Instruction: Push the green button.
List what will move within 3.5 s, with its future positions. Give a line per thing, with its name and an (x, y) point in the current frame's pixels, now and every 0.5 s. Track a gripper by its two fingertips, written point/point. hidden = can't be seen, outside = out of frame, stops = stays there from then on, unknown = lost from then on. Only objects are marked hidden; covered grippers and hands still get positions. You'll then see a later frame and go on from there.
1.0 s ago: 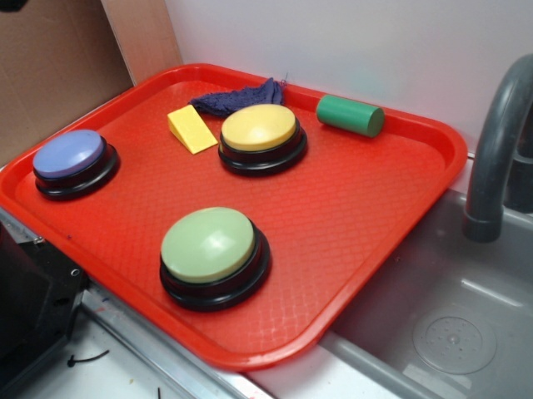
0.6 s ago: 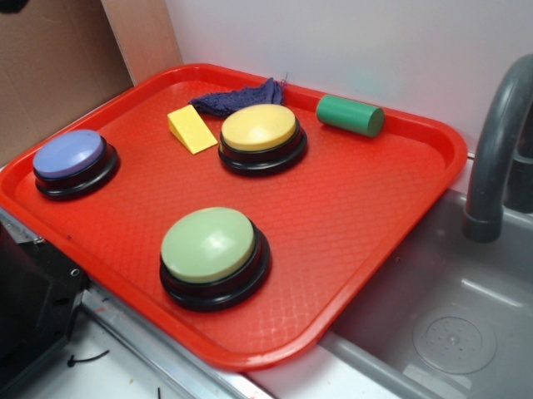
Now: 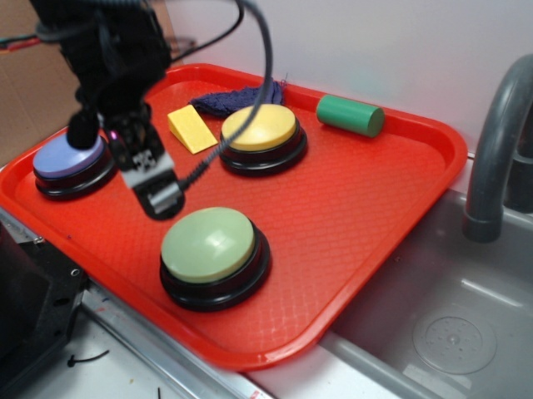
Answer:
black robot gripper: (148, 182)/(143, 172) (175, 217)/(170, 207) (199, 244)/(194, 234) (208, 243)/(202, 233) (195, 218)/(189, 208) (176, 187)/(171, 177) (161, 164)/(157, 154) (156, 154)/(152, 144)

